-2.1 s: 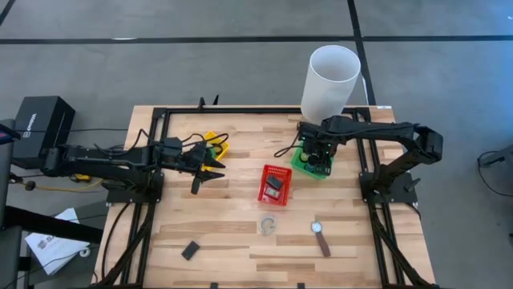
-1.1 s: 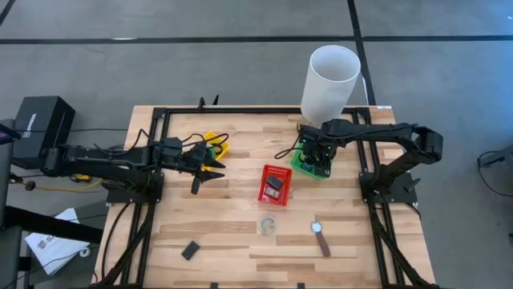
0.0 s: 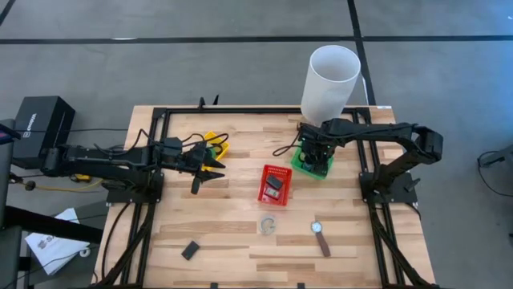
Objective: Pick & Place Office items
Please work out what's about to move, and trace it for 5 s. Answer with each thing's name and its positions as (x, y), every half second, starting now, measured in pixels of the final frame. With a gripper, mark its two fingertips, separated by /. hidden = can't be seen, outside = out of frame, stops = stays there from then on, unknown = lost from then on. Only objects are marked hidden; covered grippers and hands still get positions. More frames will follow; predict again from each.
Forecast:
robot's left gripper: (226, 168)/(225, 175) (226, 168)/(225, 175) (226, 167)/(225, 174) (226, 167)/(225, 174) (226, 166)/(225, 174) (227, 163)/(226, 171) (229, 167)/(227, 175) (231, 170)/(230, 175) (248, 193)/(247, 199) (263, 219)/(260, 226) (260, 222)/(256, 232)
robot's right gripper: (317, 165)/(319, 153) (313, 165)/(317, 151) (326, 157)/(331, 142) (313, 154)/(315, 138) (314, 181)/(309, 163) (305, 186)/(300, 169) (301, 187)/(298, 171) (302, 198)/(297, 183) (318, 208)/(304, 193) (319, 216)/(304, 202) (299, 224)/(287, 210)

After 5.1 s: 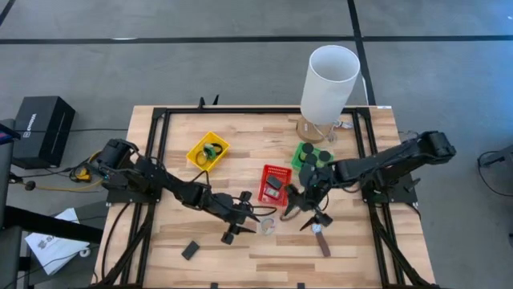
clear tape roll: (268, 226) (268, 226) (268, 226) (268, 226) hidden hidden hidden (268, 220) (264, 219) (260, 215) (258, 211)
robot's left gripper: (259, 222)/(256, 232) (259, 222)/(255, 231) (257, 221)/(254, 230) (243, 208)/(240, 215) (236, 206)/(233, 212) (235, 207)/(232, 213) (236, 209)/(234, 215) (253, 217)/(250, 226) (260, 206)/(256, 219) (260, 205)/(256, 219) (260, 195)/(260, 208)
robot's right gripper: (299, 229)/(285, 215) (299, 240)/(285, 227) (286, 233)/(274, 218) (282, 234)/(270, 220) (279, 233)/(267, 222) (271, 227)/(267, 223) (271, 222)/(270, 221) (269, 220)/(268, 219) (264, 230)/(263, 228) (264, 220)/(263, 219) (260, 215)/(259, 213)

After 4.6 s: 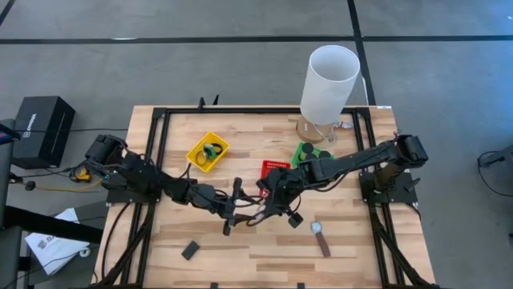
clear tape roll: (260, 214) (258, 211) (257, 207) (256, 203) (256, 196) (256, 193) (247, 180) (234, 164) (218, 156) (204, 159) (202, 159)
robot's left gripper: (260, 205)/(257, 218) (260, 196)/(260, 207) (260, 199)/(260, 202) (260, 199)/(260, 199) (260, 192)/(260, 193) (260, 190)/(260, 190) (258, 186)/(258, 187) (241, 163)/(241, 163) (209, 144)/(209, 144) (199, 155)/(201, 157) (198, 152)/(203, 157)
robot's right gripper: (264, 218)/(264, 217) (259, 212)/(258, 211) (256, 210)/(256, 209) (258, 208)/(256, 205) (265, 198)/(263, 194) (263, 196)/(261, 192) (265, 198)/(260, 190) (270, 201)/(266, 189) (267, 202)/(263, 192) (267, 204)/(264, 194) (279, 208)/(276, 198)

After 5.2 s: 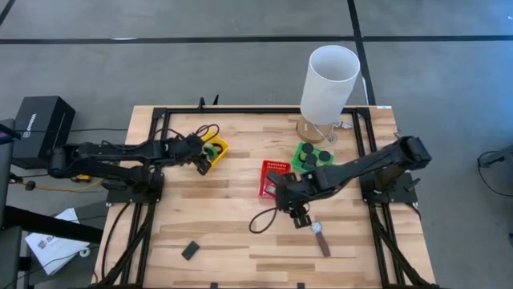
small black box: (191, 250) (191, 250) (191, 250) (191, 250) (191, 250) (191, 250) (191, 250) (191, 250) (190, 250) (194, 244) (220, 218)
robot's left gripper: (201, 150)/(207, 155) (215, 148)/(219, 154) (229, 165)/(231, 172) (232, 197)/(229, 206) (239, 202)/(239, 212) (207, 235)/(211, 246) (187, 246)/(195, 258) (188, 244)/(197, 255) (189, 241)/(195, 250) (193, 239)/(198, 246) (227, 212)/(230, 218)
robot's right gripper: (285, 211)/(282, 201) (306, 221)/(306, 210) (318, 232)/(320, 222) (307, 229)/(309, 219) (304, 225)/(304, 215) stops

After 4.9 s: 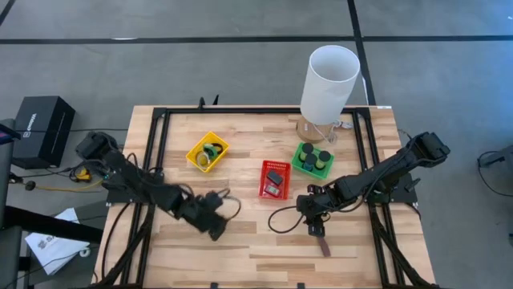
small black box: (215, 226) (241, 190) (255, 181) (267, 179) (275, 181) (277, 187) stops
wristwatch with brown strap: (321, 238) (321, 238) (321, 238) (321, 238) (321, 238) (321, 238) hidden hidden hidden (309, 229) (303, 210)
robot's left gripper: (220, 220)/(224, 227) (247, 184)/(250, 192) (263, 166)/(267, 174) (270, 173)/(272, 181) (270, 174)/(273, 184) (270, 173)/(273, 184) (270, 173)/(273, 183) (270, 168)/(273, 178) stops
robot's right gripper: (304, 223)/(304, 213) (304, 223)/(304, 213) (304, 223)/(304, 213) (304, 223)/(303, 213) (297, 225)/(296, 215) (300, 225)/(302, 216) (320, 241)/(325, 234) (324, 251)/(331, 245) (322, 251)/(327, 247) (321, 242)/(321, 242) (305, 215)/(305, 214)

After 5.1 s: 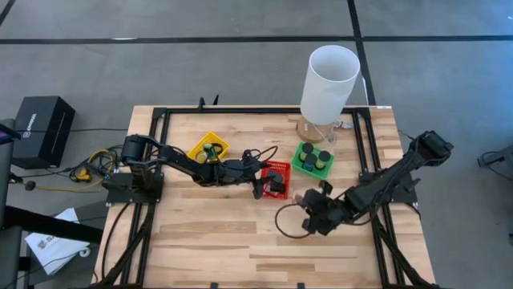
wristwatch with brown strap: (302, 205) (290, 191) (279, 179) (276, 178) (270, 176) (267, 176) (265, 174) (263, 168) (261, 161) (242, 152) (218, 149)
robot's left gripper: (272, 167)/(275, 176) (279, 173)/(280, 183) (279, 171)/(280, 184) (276, 170)/(277, 183) (276, 172)/(277, 182) (276, 173)/(277, 179) (276, 174)/(276, 178) (276, 176)/(276, 177) (272, 165)/(272, 166) (240, 141)/(241, 142) (213, 137)/(214, 138)
robot's right gripper: (301, 207)/(301, 206) (294, 178)/(294, 177) (282, 181)/(282, 180) (280, 180)/(280, 179) (275, 178)/(276, 177) (273, 180)/(273, 178) (272, 178)/(273, 176) (272, 180)/(273, 174) (277, 185)/(280, 172) (280, 184)/(284, 173) (280, 184)/(284, 173)

